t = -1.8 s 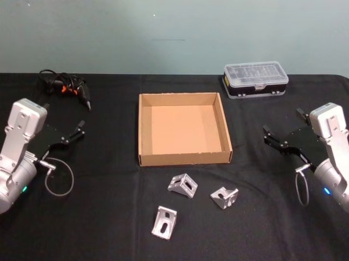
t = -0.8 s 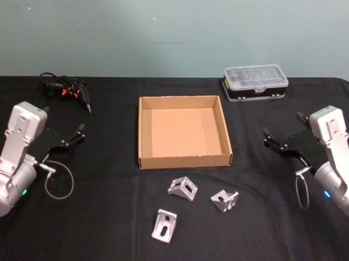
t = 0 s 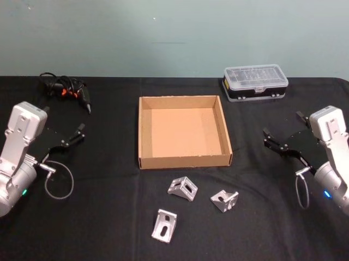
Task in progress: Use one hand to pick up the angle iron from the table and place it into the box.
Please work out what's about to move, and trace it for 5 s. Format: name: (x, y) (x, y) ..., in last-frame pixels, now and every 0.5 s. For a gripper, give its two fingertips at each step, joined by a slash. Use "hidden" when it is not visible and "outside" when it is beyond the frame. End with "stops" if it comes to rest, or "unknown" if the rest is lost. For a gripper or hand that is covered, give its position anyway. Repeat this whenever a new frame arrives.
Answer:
silver angle bracket: (225, 200) (225, 200) (225, 200) (225, 200) (225, 200) (225, 200) (225, 200) (225, 200) (224, 198) (230, 171) (236, 118)
robot's right gripper: (267, 130)/(298, 113) (268, 129)/(300, 113) (272, 124)/(306, 106) (262, 161)/(292, 140) (236, 200)/(261, 176) (220, 209)/(244, 185) (215, 207)/(239, 184) (218, 206)/(238, 187) (224, 202)/(235, 192) (231, 177)/(243, 167) (236, 125)/(249, 115)

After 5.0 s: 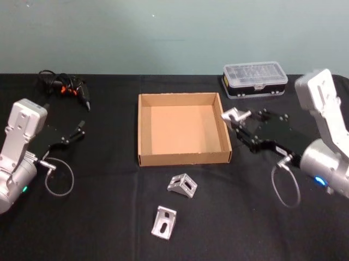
silver angle bracket: (236, 118) (215, 120) (204, 126) (202, 135) (202, 139) stops
robot's right gripper: (236, 125)/(249, 115) (212, 117)/(224, 107) (204, 129)/(215, 120) (201, 130)/(211, 121) (200, 128)/(219, 111) (207, 122)/(232, 101) (210, 146)/(234, 120) (195, 180)/(214, 149) (171, 209)/(186, 174) (160, 228)/(175, 193) (156, 233)/(172, 198)

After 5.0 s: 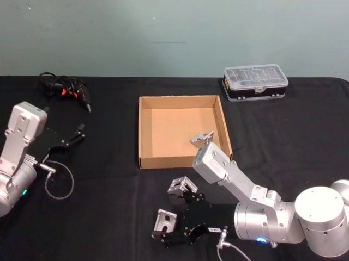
silver angle bracket: (164, 224) (164, 224) (164, 224) (170, 199) (175, 173) (189, 132) (178, 124) (172, 133) (174, 140) stops
robot's right gripper: (156, 233)/(172, 198) (155, 230)/(169, 201) (160, 221)/(167, 207) (167, 216)/(168, 214) (170, 179)/(172, 177) (195, 119)/(197, 117) (184, 111)/(186, 109) (177, 122)/(179, 120) (177, 127)/(179, 125) (171, 123)/(183, 110) (175, 131)/(197, 107)

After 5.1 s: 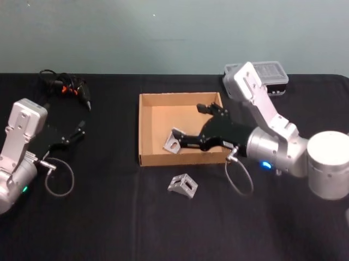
silver angle bracket: (183, 187) (183, 187) (183, 187) (183, 187) (183, 187) (183, 187) (183, 187) (183, 186) (191, 154) (206, 111) (205, 101)
robot's right gripper: (176, 136)/(199, 110) (180, 160)/(202, 132) (180, 191)/(199, 162) (177, 193)/(195, 165) (174, 196)/(190, 169) (171, 195)/(186, 168) (172, 192)/(183, 171) (176, 189)/(183, 177) (182, 161)/(190, 149) (202, 109)/(212, 98) (199, 99)/(209, 89)

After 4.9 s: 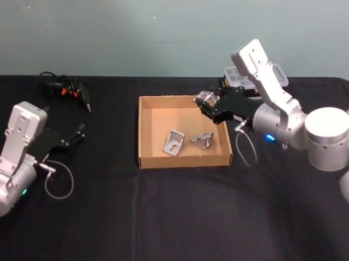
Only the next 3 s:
silver angle bracket: (207, 101) (199, 102) (197, 108) (196, 115) (194, 121) stops
robot's right gripper: (200, 100)/(211, 90) (192, 101)/(201, 91) (188, 109)/(196, 100) (183, 115)/(197, 100) (187, 108)/(209, 88) (210, 104)/(237, 84) (224, 110)/(252, 91)

